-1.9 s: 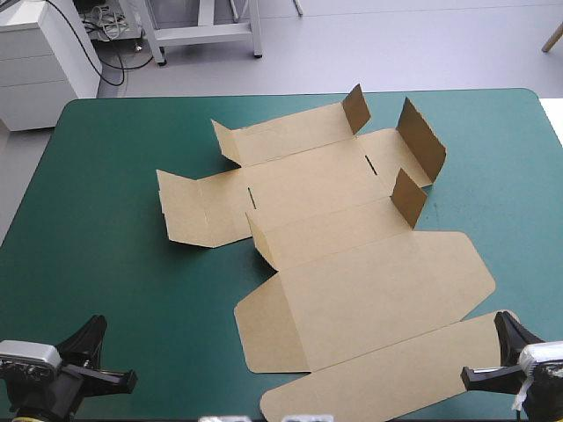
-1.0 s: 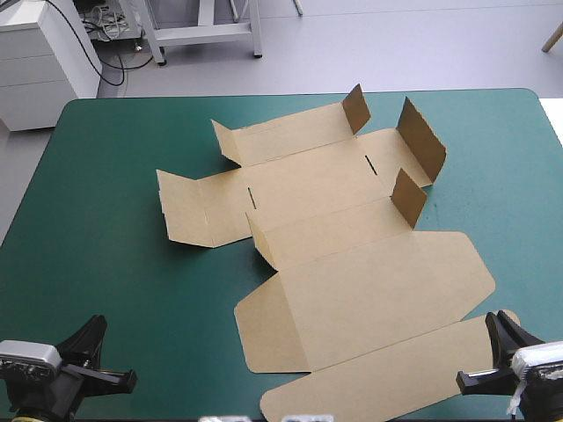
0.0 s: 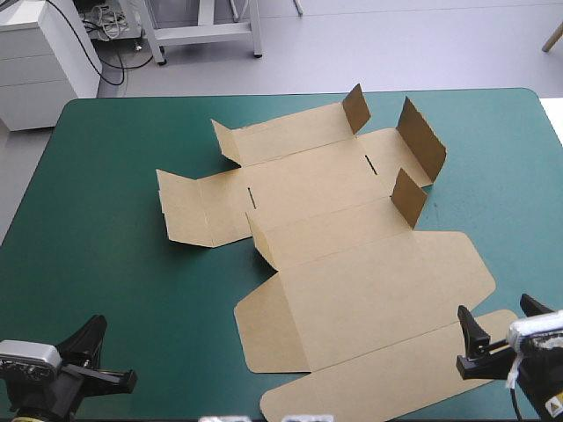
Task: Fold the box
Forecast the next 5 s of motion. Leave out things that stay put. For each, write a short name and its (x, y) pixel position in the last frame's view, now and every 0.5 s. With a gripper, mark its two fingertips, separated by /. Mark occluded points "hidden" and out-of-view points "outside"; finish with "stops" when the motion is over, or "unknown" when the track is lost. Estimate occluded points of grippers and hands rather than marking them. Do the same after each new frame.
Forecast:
brown cardboard box: (340, 255) (340, 255) (340, 255) (340, 255) (343, 262) (320, 276) (298, 282) (294, 277) stops
right gripper: (461, 307)/(523, 295) (446, 234)/(500, 228) (405, 183)/(444, 174) (399, 197)/(425, 190) (397, 198)/(409, 194) (356, 198)/(359, 194) (314, 196)/(314, 191) (302, 192)/(301, 187) (294, 202)/(303, 176) (311, 181)/(337, 161) (344, 191)/(380, 176)

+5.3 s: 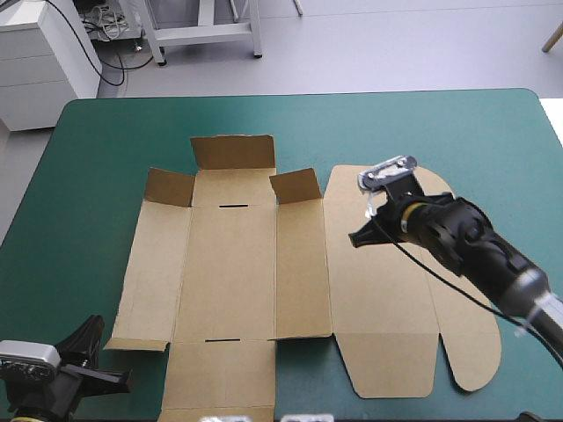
left gripper: (92, 316)/(100, 317) (79, 315)/(114, 318) (66, 314)/(128, 318) (59, 290)/(128, 289) (77, 234)/(129, 242) (98, 246)/(125, 258) (121, 288)/(144, 284) (139, 308)/(159, 302) (144, 307)/(147, 304) stops
right gripper: (374, 215)/(412, 201) (409, 255)/(431, 247) (443, 295)/(450, 293) (436, 315)/(441, 312) (430, 322)/(435, 318) stops

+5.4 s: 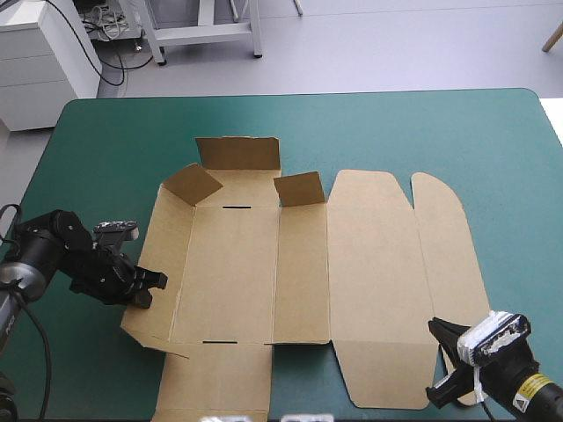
left gripper: (145, 305)/(150, 303) (123, 275)/(152, 281) (90, 245)/(122, 252) (78, 233)/(112, 237) (103, 256)/(138, 245) (152, 265)/(178, 257) (162, 269)/(186, 262) (163, 275)/(183, 271) (164, 280)/(175, 278) (162, 281)/(167, 279) (184, 247)/(189, 246)

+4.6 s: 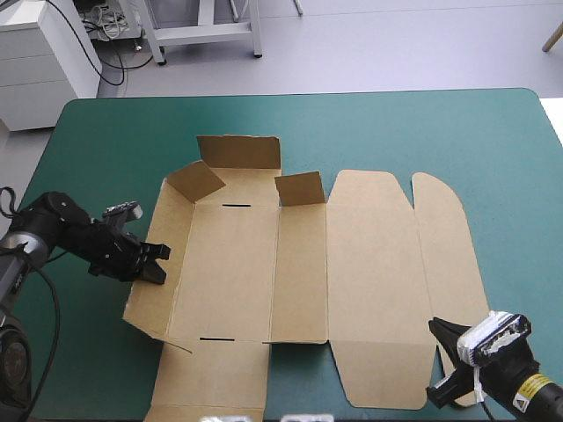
brown cardboard box: (297, 281) (297, 279) (297, 277) (296, 277) (298, 283) (304, 288) (310, 292) stops
left gripper: (161, 281)/(165, 280) (192, 236)/(196, 235) (223, 190)/(227, 191) (246, 165)/(249, 167) (256, 176)/(257, 179) (265, 188)/(267, 187) (275, 201)/(277, 195) (278, 205)/(280, 198) stops
right gripper: (429, 322)/(435, 318) (429, 322)/(434, 318) (429, 322)/(434, 318) (428, 322)/(434, 317) (426, 323)/(436, 316) (418, 328)/(444, 310) (411, 333)/(452, 305) (429, 293)/(486, 274) (440, 200)/(504, 189) (424, 170)/(483, 159) (418, 156)/(462, 149)

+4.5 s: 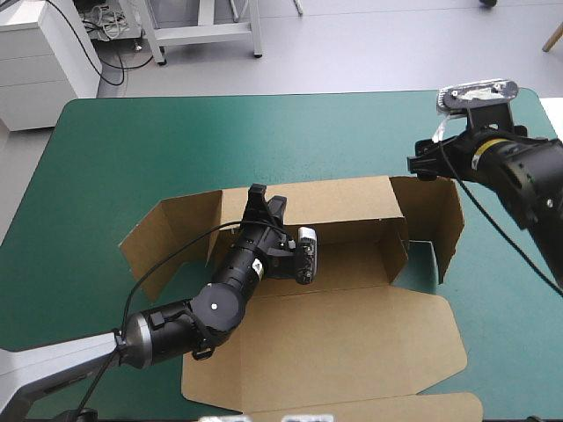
brown cardboard box: (311, 294) (311, 294) (310, 295) (308, 296) (303, 297) (296, 299) (295, 300) (292, 301) (287, 301) (281, 301) (284, 292)
right gripper: (422, 168)/(480, 156) (418, 155)/(461, 148) (420, 177)/(444, 174) (423, 212)/(429, 212) (406, 240)/(411, 238) (389, 260)/(393, 255) (386, 263)/(391, 259) (358, 260)/(364, 257) (359, 257)/(367, 254) (363, 254)/(372, 251) (366, 238)/(376, 236)

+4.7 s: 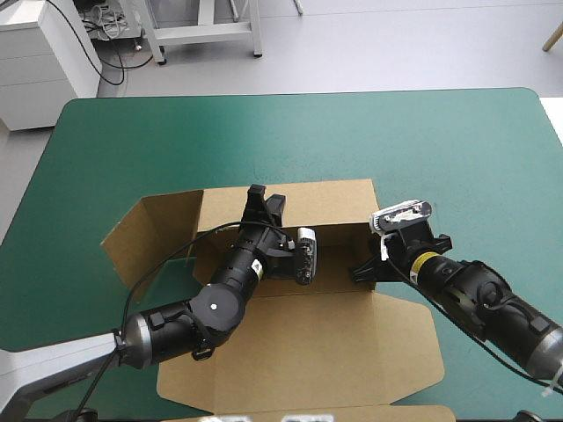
brown cardboard box: (278, 301) (290, 284) (302, 267) (307, 260) (306, 259) (306, 260) (307, 258) (310, 249) (289, 296) (311, 303) (312, 299)
left gripper: (277, 203)/(279, 196) (284, 213)/(285, 198) (290, 223)/(291, 200) (257, 200)/(265, 189) (195, 153)/(215, 167) (75, 121)/(93, 122) (24, 131)/(38, 158) stops
right gripper: (364, 252)/(375, 250) (368, 226)/(377, 224) (372, 199)/(380, 197) (374, 188)/(381, 186) (374, 188)/(381, 186) (374, 188)/(381, 187) (377, 185)/(384, 184) (386, 171)/(393, 170) (376, 216)/(384, 215) (388, 226)/(398, 225) (373, 209)/(398, 206)

